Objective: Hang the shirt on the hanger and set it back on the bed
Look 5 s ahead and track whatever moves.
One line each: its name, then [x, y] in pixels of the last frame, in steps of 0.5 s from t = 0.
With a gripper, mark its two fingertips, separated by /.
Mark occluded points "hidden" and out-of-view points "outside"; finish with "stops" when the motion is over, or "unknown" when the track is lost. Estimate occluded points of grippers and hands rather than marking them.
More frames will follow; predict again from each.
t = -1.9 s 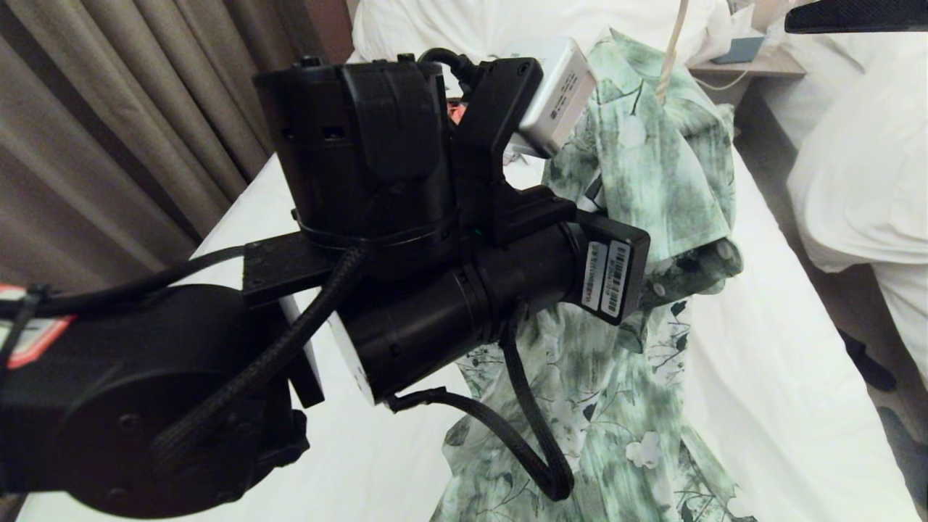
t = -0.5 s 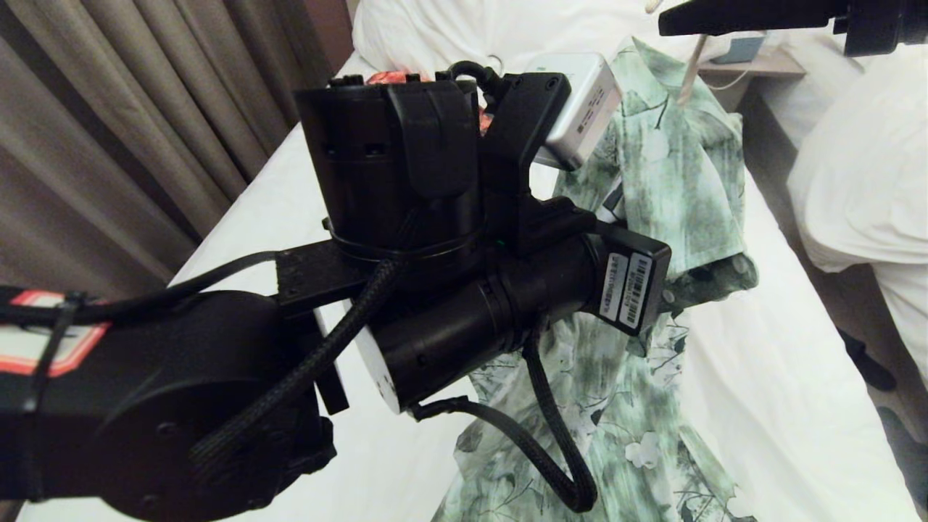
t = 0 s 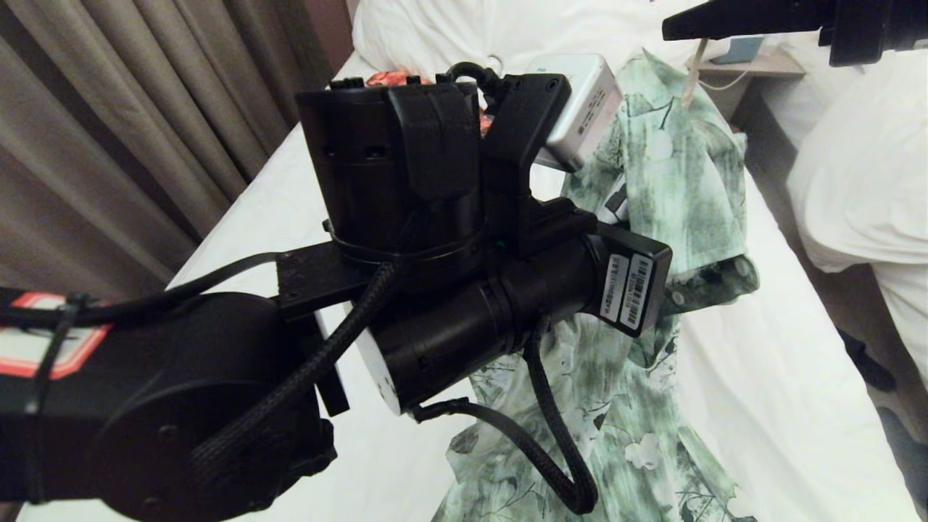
green floral shirt: [612, 328] [615, 328] [620, 324] [613, 323] [602, 322] [595, 322] [592, 325] [600, 322] [612, 317] [612, 289] [608, 273]
thin cream hanger: [652, 174] [657, 173] [665, 157] [660, 148] [650, 142] [647, 138] [646, 143] [653, 143] [664, 140] [670, 112] [668, 101]
robot's left gripper: [645, 222]/[651, 224] [646, 225]/[653, 227] [611, 213]/[688, 242] [576, 183]/[690, 220] [555, 167]/[685, 205] [549, 161]/[608, 177] [471, 106]/[473, 106] [344, 181]/[346, 182] [210, 222]/[211, 223] [145, 229]/[146, 230] [136, 233]/[138, 234]
robot's right gripper: [663, 8]/[665, 8] [667, 1]/[669, 1] outside outside outside outside outside outside outside outside outside

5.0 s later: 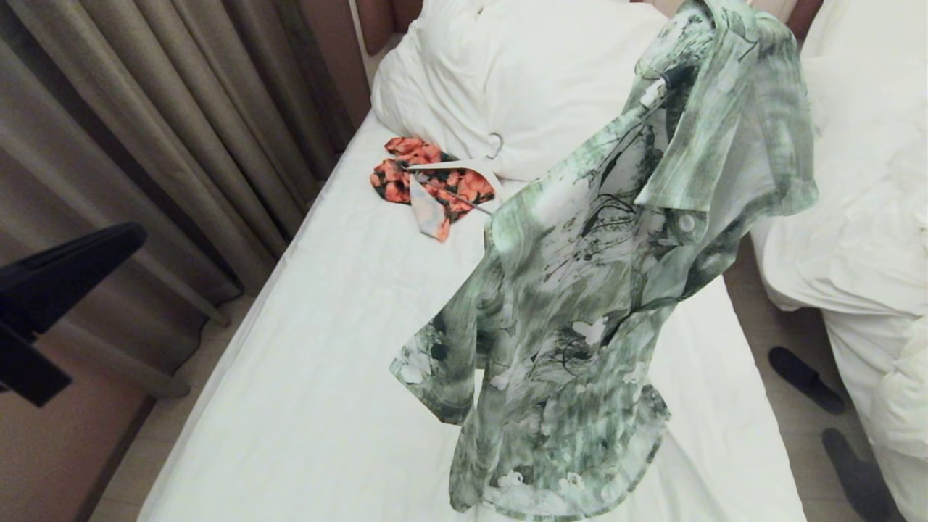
green floral shirt: [608, 273] [603, 269] [626, 253] [628, 244] [616, 240] [604, 236] [590, 241] [576, 249] stops
thin cream hanger: [668, 101] [668, 110] [694, 105] [694, 105] [677, 109] [659, 112] [633, 118] [606, 123] [594, 125] stops
robot's left gripper: [136, 233]/[138, 234] [140, 238]/[142, 239] [134, 243]/[136, 243] [116, 241]/[117, 241] [126, 247]/[128, 248] [178, 224]/[180, 224] [338, 152]/[339, 152] [526, 189]/[528, 190] [552, 175]/[598, 186] [535, 159]/[617, 174] [521, 178]/[614, 201]

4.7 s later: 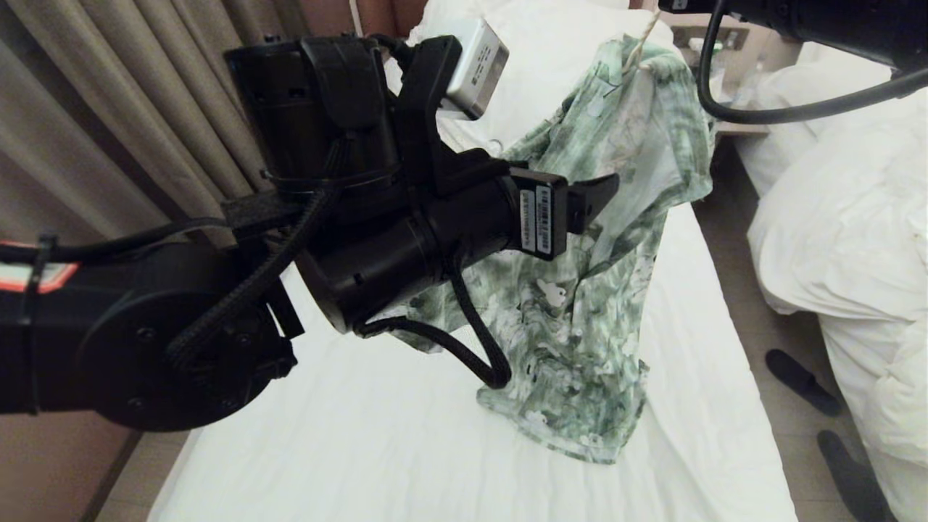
green floral shirt: [571, 252] [570, 253] [568, 253] [564, 254] [555, 254] [557, 250] [561, 253] [568, 266] [582, 283] [585, 295] [574, 316]
thin cream hanger: [597, 128] [596, 128] [594, 129] [593, 131] [593, 136] [594, 134] [594, 141] [593, 146] [597, 144] [589, 151] [570, 164]
robot's left gripper: [526, 166]/[614, 185] [526, 169]/[622, 191] [545, 143]/[645, 161] [574, 150]/[627, 161] [565, 129]/[567, 130] [456, 130]/[458, 131] [387, 222]/[389, 222] [445, 231]/[446, 232] [510, 250]/[512, 250] [487, 230]/[489, 230] [495, 262]/[497, 263]
robot's right gripper: outside outside outside outside outside outside outside outside outside [653, 19]/[655, 19] [624, 34]/[625, 34]

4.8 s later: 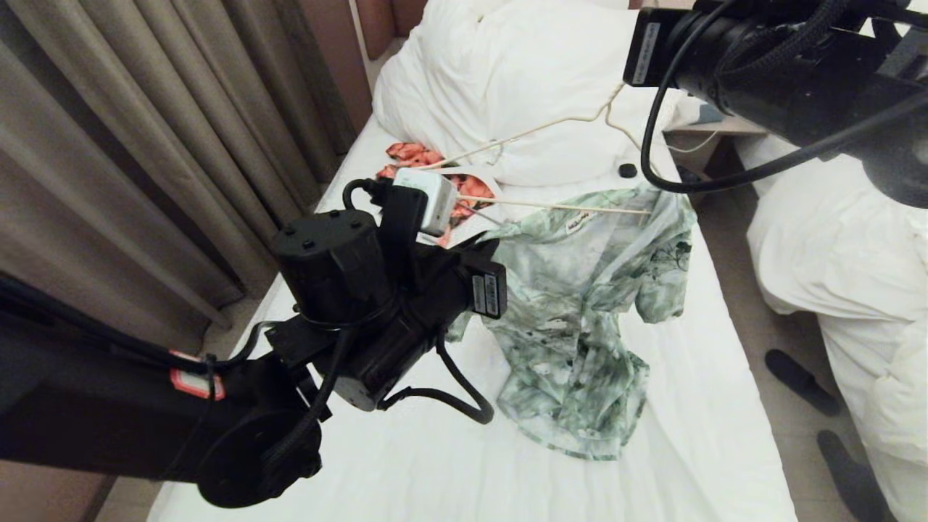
green floral shirt: [576, 307] [573, 328] [570, 348] [567, 367] stops
thin cream hanger: [571, 165] [569, 161] [567, 157] [566, 158] [573, 217] [580, 277] [587, 327] [590, 353] [593, 376] stops
robot's left gripper: [494, 237]/[496, 237] [506, 306]/[507, 306] [502, 302]/[504, 303] [497, 305]/[499, 305] [449, 319]/[462, 324] [407, 358]/[435, 369] [360, 377]/[361, 377] [347, 338]/[349, 339] [321, 320]/[322, 320] [265, 319]/[266, 319] [132, 307]/[134, 306]
robot's right gripper: [632, 28]/[634, 28] [624, 30]/[626, 30] [622, 28]/[624, 29] [628, 20]/[629, 21] [617, 74]/[619, 74] [602, 164]/[603, 164] [603, 273]/[604, 273] [592, 319]/[627, 311] [660, 319]/[661, 319] [783, 321]/[785, 320] outside

